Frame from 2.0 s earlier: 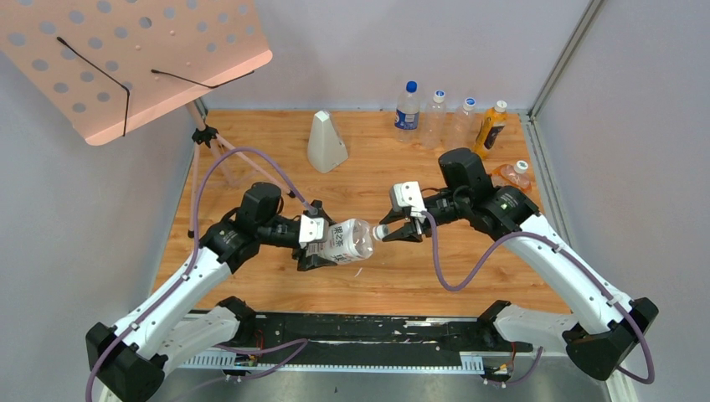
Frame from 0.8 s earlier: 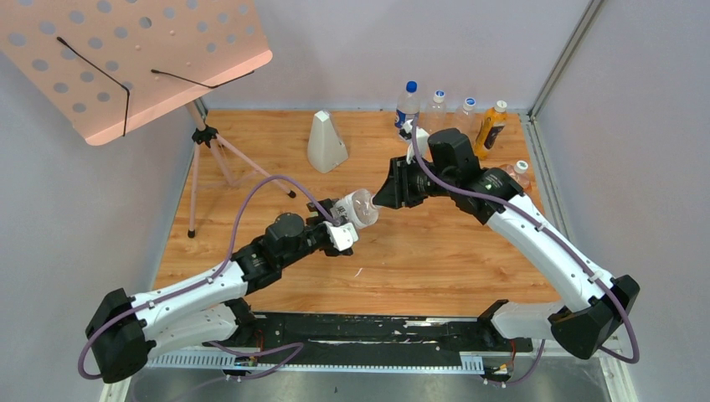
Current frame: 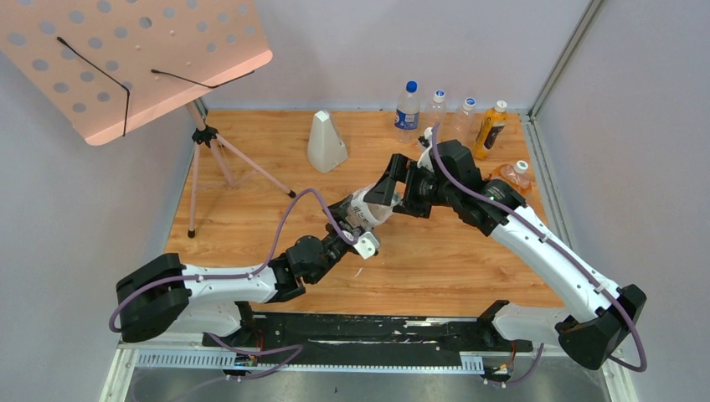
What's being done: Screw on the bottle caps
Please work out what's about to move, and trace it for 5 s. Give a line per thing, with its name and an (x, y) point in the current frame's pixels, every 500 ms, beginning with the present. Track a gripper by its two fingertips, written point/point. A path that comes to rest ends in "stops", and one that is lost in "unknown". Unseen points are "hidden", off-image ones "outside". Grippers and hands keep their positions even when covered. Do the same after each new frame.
clear labelled bottle with white cap: (364, 211) (357, 208) (363, 215) (363, 218) (361, 218) (359, 218) (360, 217) (363, 220) (366, 225) (373, 227) (374, 227)
robot's left gripper: (354, 197)/(374, 222) (345, 206)/(368, 228) (351, 206)/(369, 230) (352, 213)/(368, 240) (347, 211)/(363, 239) (346, 211)/(361, 238) (346, 210)/(361, 238) (347, 210)/(362, 238) (357, 215)/(368, 243) (367, 218)/(374, 248) (369, 217)/(376, 247)
robot's right gripper: (366, 197)/(393, 207) (374, 185)/(400, 191) (390, 191)/(412, 173) (381, 173)/(400, 162) (373, 184)/(390, 178) (372, 187)/(385, 182) (372, 188)/(382, 184) (372, 189)/(380, 186) (376, 190)/(381, 185) (375, 192)/(377, 185) (372, 192)/(374, 184)

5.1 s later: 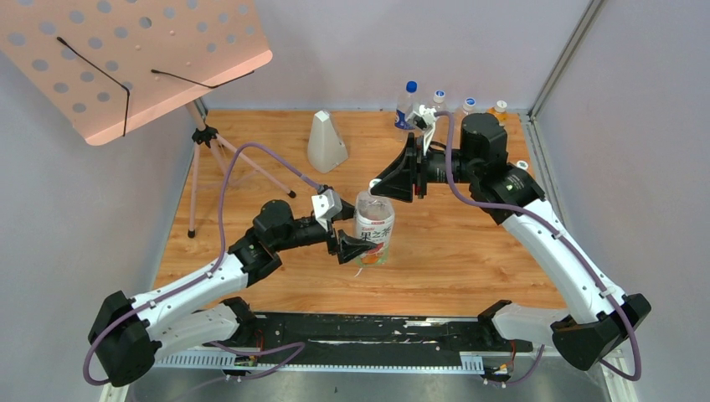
clear labelled bottle with white cap: (374, 227) (376, 227) (376, 226) (372, 214) (366, 206) (365, 203) (355, 195) (371, 224) (375, 230) (376, 228) (375, 210)
robot's left gripper: (367, 214)/(376, 243) (375, 217)/(381, 248) (373, 214)/(381, 245) (363, 203)/(381, 230) (354, 198)/(377, 221) (353, 197)/(377, 219) (339, 192)/(363, 212) (365, 212)/(374, 244) (369, 217)/(375, 250) (371, 214)/(378, 246) (364, 203)/(381, 230)
robot's right gripper: (371, 189)/(373, 181) (369, 195)/(369, 186) (369, 193)/(369, 184) (364, 183)/(368, 175) (365, 177)/(374, 174) (364, 175)/(379, 173) (375, 182)/(401, 171) (380, 186)/(389, 165) (378, 195)/(382, 178) (380, 193)/(382, 184) (374, 179)/(381, 172)

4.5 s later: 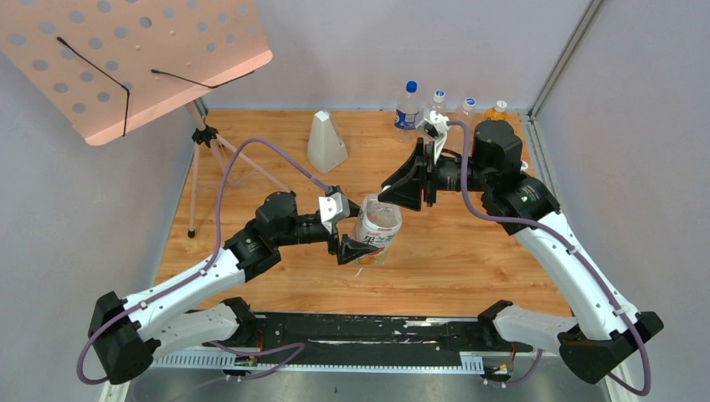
clear labelled bottle with white cap: (376, 228) (375, 210) (370, 193) (359, 198) (356, 228) (357, 241) (356, 244) (354, 237) (350, 216) (360, 226) (364, 237)
robot's left gripper: (370, 215)/(377, 247) (367, 206)/(380, 235) (356, 187)/(380, 209) (334, 179)/(357, 201) (349, 217)/(352, 250) (350, 230)/(346, 263) (351, 231)/(346, 265) (346, 225)/(343, 258) (335, 202)/(341, 233) (344, 204)/(348, 235) (354, 225)/(353, 257)
robot's right gripper: (379, 195)/(382, 184) (375, 183)/(381, 175) (385, 165)/(395, 165) (386, 172)/(414, 165) (403, 239)/(413, 204) (396, 246)/(398, 217) (386, 250)/(386, 230) (380, 238)/(382, 226) (374, 213)/(381, 216) (379, 225)/(398, 210) (399, 251)/(405, 210)

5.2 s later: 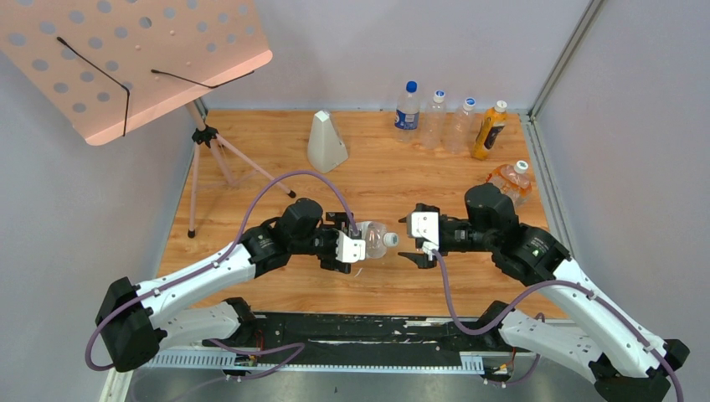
clear labelled bottle with white cap: (365, 240) (366, 241) (365, 242) (361, 241) (356, 235) (363, 239) (366, 245) (365, 245) (362, 242) (362, 236) (364, 222)
robot's left gripper: (354, 226)/(353, 257) (355, 227)/(353, 259) (356, 228)/(354, 260) (350, 229)/(349, 261) (339, 219)/(341, 249) (351, 222)/(351, 253) (355, 227)/(354, 259) (356, 229)/(354, 261) (350, 228)/(349, 260) (348, 221)/(350, 252) (352, 205)/(365, 234)
robot's right gripper: (398, 252)/(398, 222) (396, 251)/(393, 231) (394, 250)/(392, 236) (387, 249)/(387, 237) (374, 230)/(382, 231) (387, 236)/(397, 211) (393, 264)/(388, 235) (390, 260)/(385, 243) (380, 251)/(381, 239) (372, 219)/(386, 215) (380, 202)/(405, 190)

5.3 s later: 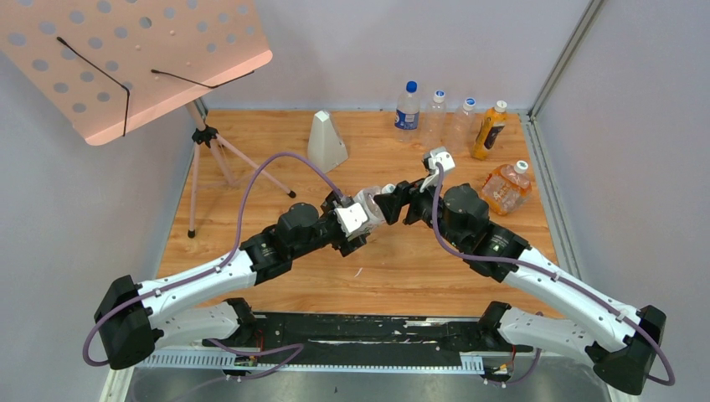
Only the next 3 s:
clear labelled bottle with white cap: (365, 211) (365, 210) (408, 181) (448, 183) (455, 182) stops
robot's left gripper: (354, 204)/(369, 233) (353, 204)/(369, 231) (330, 184)/(355, 208) (304, 171)/(334, 190) (299, 169)/(330, 187) (296, 167)/(327, 185) (256, 155)/(296, 168)
robot's right gripper: (376, 196)/(398, 188) (379, 188)/(388, 185) (416, 157)/(427, 155) (457, 152)/(468, 153) (454, 152)/(476, 153) (457, 142)/(493, 148) (511, 162)/(552, 171)

